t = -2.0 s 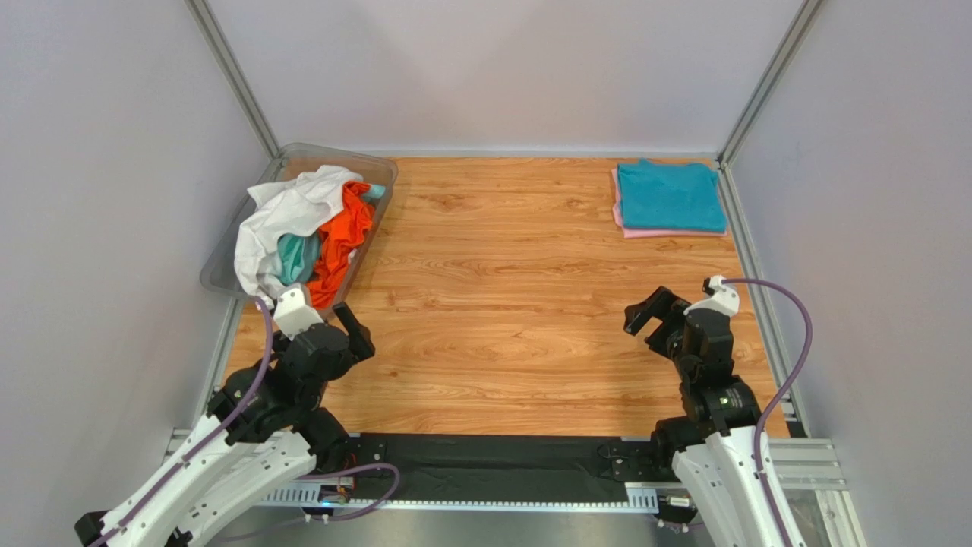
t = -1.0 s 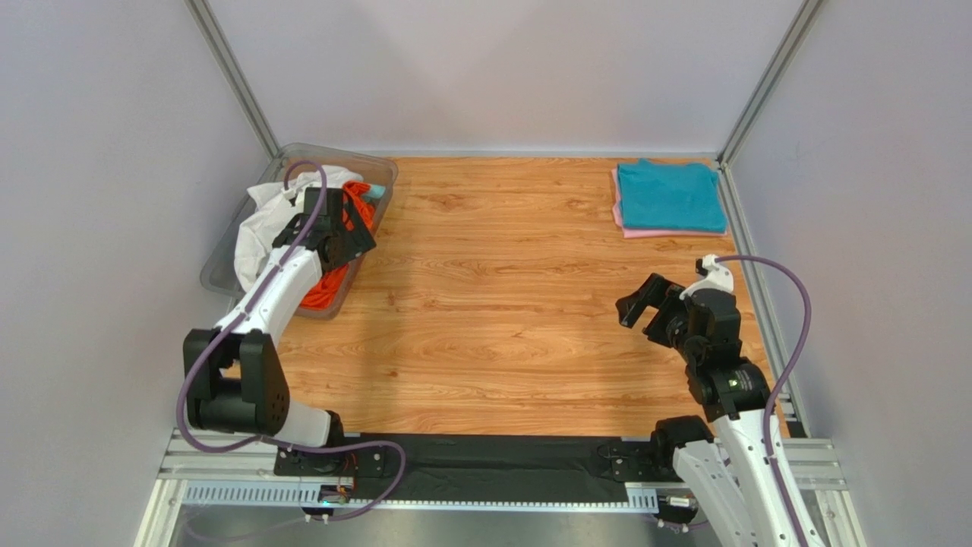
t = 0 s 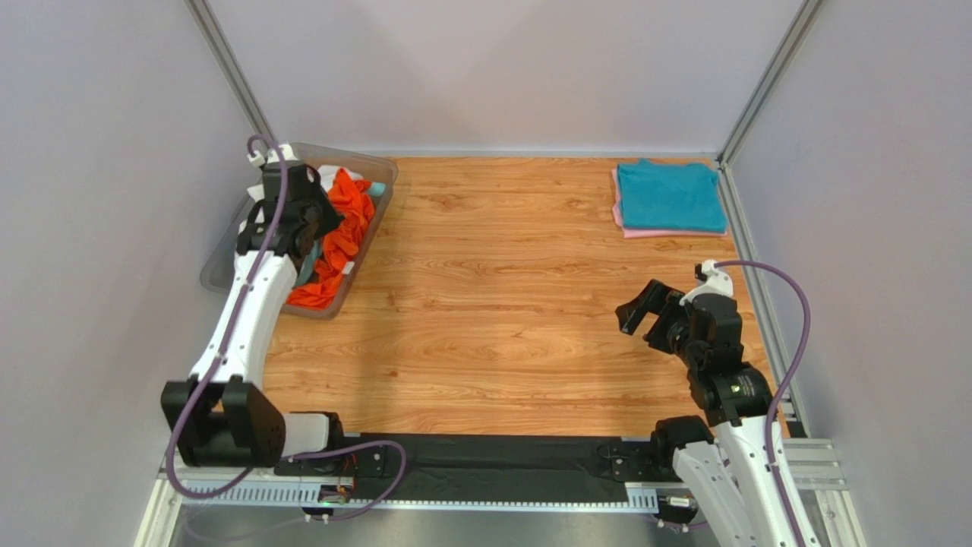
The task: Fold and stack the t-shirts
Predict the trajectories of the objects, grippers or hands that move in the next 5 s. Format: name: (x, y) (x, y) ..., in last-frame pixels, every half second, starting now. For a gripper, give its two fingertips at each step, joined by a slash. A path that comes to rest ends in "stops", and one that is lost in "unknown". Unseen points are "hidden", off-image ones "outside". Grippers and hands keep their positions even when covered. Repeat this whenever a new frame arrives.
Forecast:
orange t-shirt: (336, 242) (374, 235) (472, 270) (518, 294) (511, 306) stops
robot's left gripper: (336, 213)/(336, 213) (414, 187)/(414, 187) (509, 171)/(509, 171) (491, 209)/(491, 209) (407, 270)/(453, 272) (376, 313)/(421, 306) (378, 325)/(420, 316) (393, 309)/(434, 301) (409, 291)/(429, 288) (415, 293)/(415, 293) (409, 307)/(409, 307)
robot's right gripper: (618, 309)/(658, 324) (619, 309)/(658, 323) (620, 308)/(659, 322) (620, 308)/(659, 322) (618, 309)/(657, 324) (616, 309)/(655, 324) (612, 310)/(650, 324) (610, 306)/(648, 321) (600, 305)/(638, 320) (588, 298)/(626, 312) (565, 289)/(594, 303)

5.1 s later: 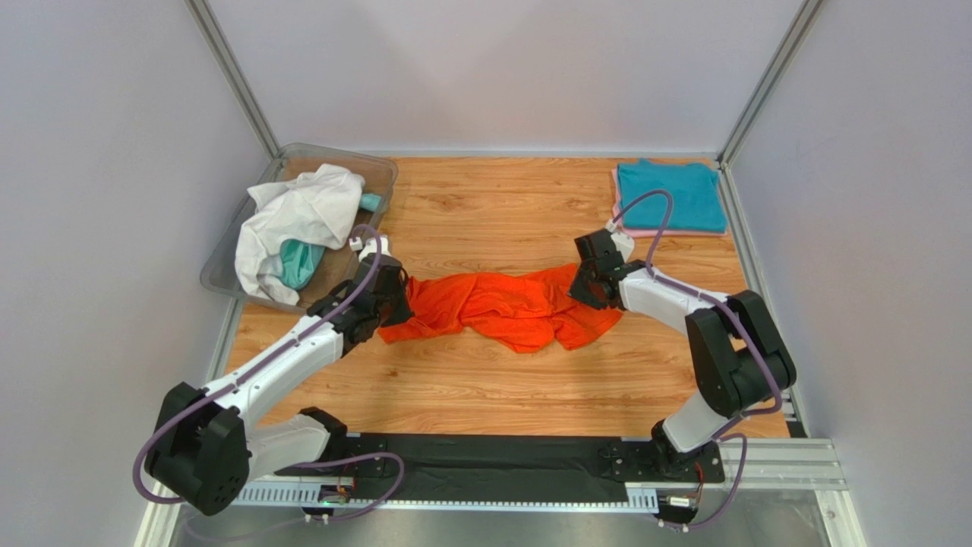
orange t-shirt: (507, 307) (498, 301) (526, 308) (580, 341) (574, 346) (574, 346) (571, 340) (538, 318) (516, 265) (517, 201) (511, 280)
robot's left gripper: (407, 306)/(407, 306) (400, 290)/(400, 290) (369, 248)/(370, 248) (409, 299)/(443, 298) (469, 388)/(505, 395) (512, 407)/(532, 411) (501, 383)/(501, 383) (420, 268)/(420, 268) (404, 189)/(404, 189) (381, 95)/(381, 95) (398, 299)/(398, 299)
robot's right gripper: (572, 293)/(581, 298) (588, 263)/(588, 263) (635, 228)/(635, 228) (624, 263)/(624, 263) (635, 301)/(635, 301) (639, 313)/(639, 313) (646, 313)/(646, 313) (679, 265)/(679, 265) (637, 184)/(637, 184) (689, 78)/(689, 78) (648, 277)/(648, 277)

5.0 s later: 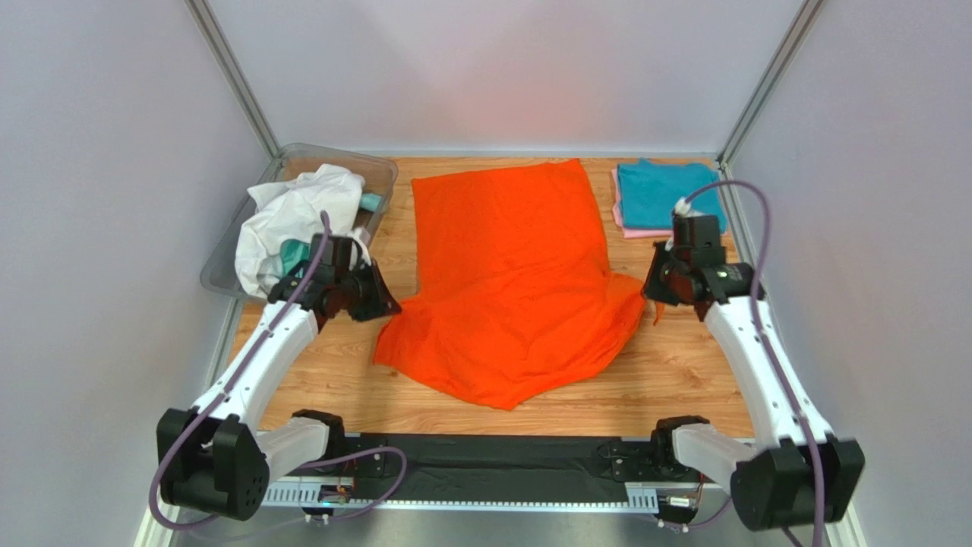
orange t-shirt: (510, 287) (515, 290) (515, 290) (514, 290) (510, 292) (509, 293) (507, 293) (507, 301) (505, 323) (506, 332) (518, 330)
robot's left gripper: (397, 310)/(400, 309) (381, 319)/(416, 305) (421, 328)/(455, 319) (415, 337)/(448, 326) (387, 357)/(424, 345) (397, 382)/(433, 372) (426, 305)/(462, 296) (452, 313)/(484, 304) (494, 400)/(523, 398) (535, 387)/(563, 387) (456, 327)/(492, 325)
robot's right gripper: (645, 290)/(646, 290) (628, 303)/(673, 317) (563, 326)/(602, 330) (559, 336)/(598, 343) (573, 338)/(615, 345) (582, 321)/(625, 329) (586, 337)/(628, 348) (592, 338)/(632, 354) (581, 305)/(620, 318) (527, 257)/(563, 262) (571, 302)/(613, 310)

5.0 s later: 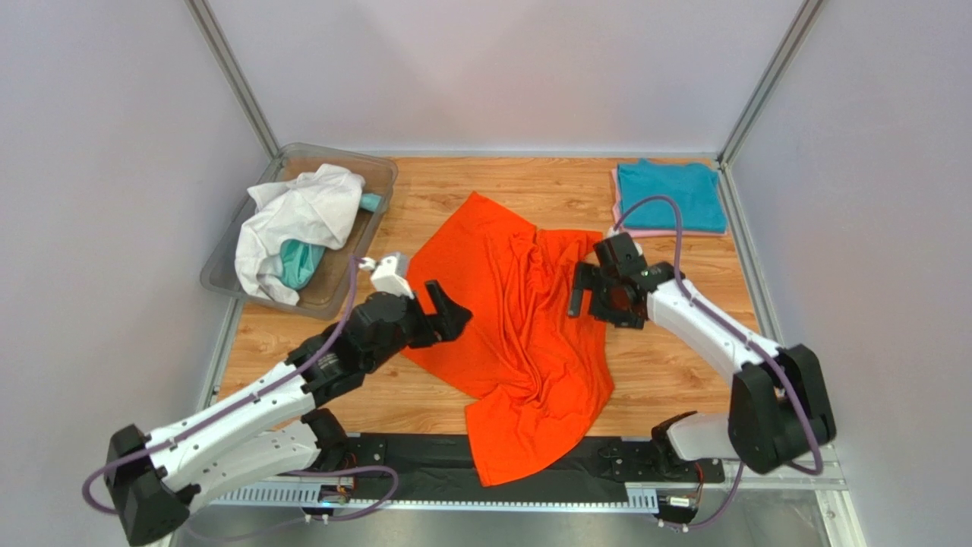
robot's left gripper: (436, 319)/(472, 314) (406, 330)/(442, 318) (417, 332)/(448, 320) (412, 382)/(444, 365) (408, 402)/(440, 381) (393, 379)/(430, 362) (411, 282)/(447, 266) (421, 271)/(454, 257) (419, 268)/(452, 254) (419, 267)/(453, 253) (412, 264)/(445, 250)
robot's right gripper: (571, 315)/(613, 324) (538, 381)/(581, 385) (562, 345)/(603, 356) (581, 326)/(622, 338) (592, 326)/(633, 337) (585, 290)/(626, 298) (549, 237)/(585, 245) (552, 230)/(587, 238) (574, 226)/(609, 235) (554, 202)/(589, 206) (546, 202)/(579, 205)

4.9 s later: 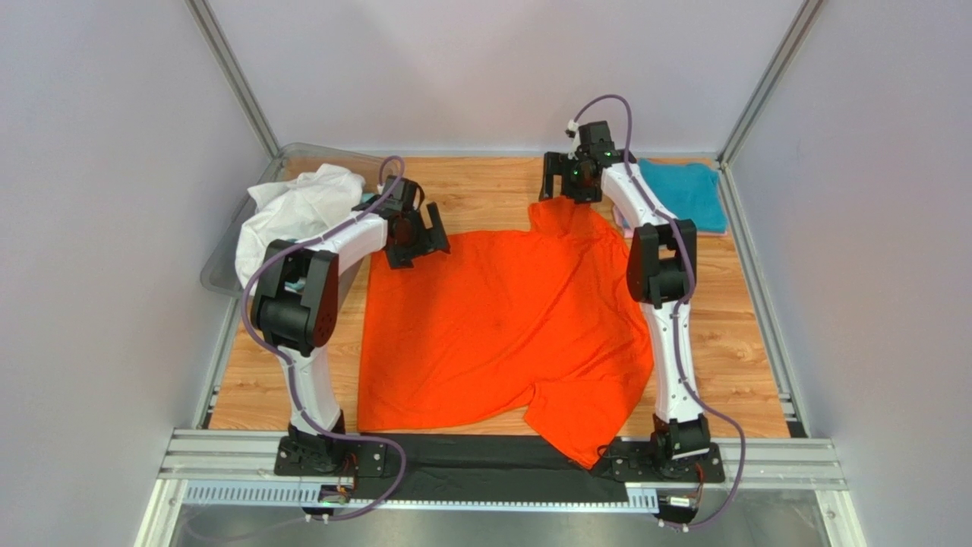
robot's left gripper: (414, 264)/(448, 250) (415, 254)/(448, 240) (420, 239)/(453, 226) (413, 226)/(449, 214) (397, 342)/(431, 329) (392, 363)/(426, 348) (388, 361)/(422, 345) (376, 364)/(412, 347) (379, 326)/(417, 310) (399, 286)/(435, 271) (405, 268)/(440, 254)
robot's right gripper: (544, 200)/(577, 203) (553, 191)/(585, 198) (562, 181)/(590, 192) (569, 179)/(602, 189) (533, 359)/(573, 357) (500, 417)/(539, 402) (501, 442)/(538, 421) (526, 456)/(565, 436) (556, 352)/(600, 354) (580, 286)/(621, 294) (586, 265)/(625, 273)

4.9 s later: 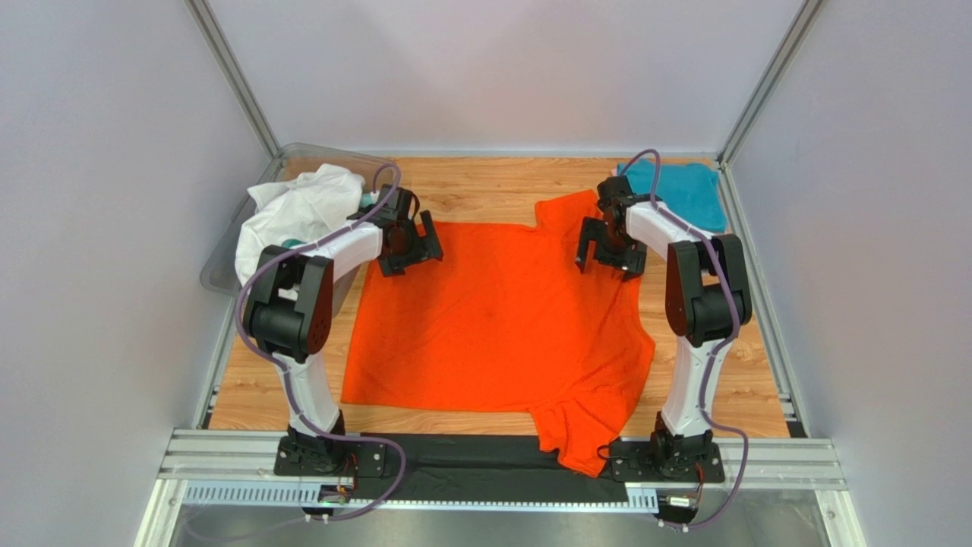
orange t-shirt: (504, 321) (513, 304) stops
robot's left gripper: (405, 271)/(440, 257) (410, 253)/(443, 239) (407, 247)/(441, 233) (362, 356)/(398, 336) (350, 388)/(381, 367) (353, 382)/(366, 373) (362, 375)/(362, 375) (360, 375)/(360, 375) (361, 376)/(361, 376) (361, 377)/(361, 377) (364, 367)/(364, 367)
robot's right gripper: (585, 270)/(624, 278) (587, 251)/(625, 257) (592, 245)/(632, 251) (604, 293)/(647, 306) (596, 305)/(638, 317) (596, 312)/(638, 323) (597, 315)/(639, 326) (563, 394)/(606, 385) (570, 446)/(598, 436) (591, 447)/(597, 445) (587, 403)/(587, 403)

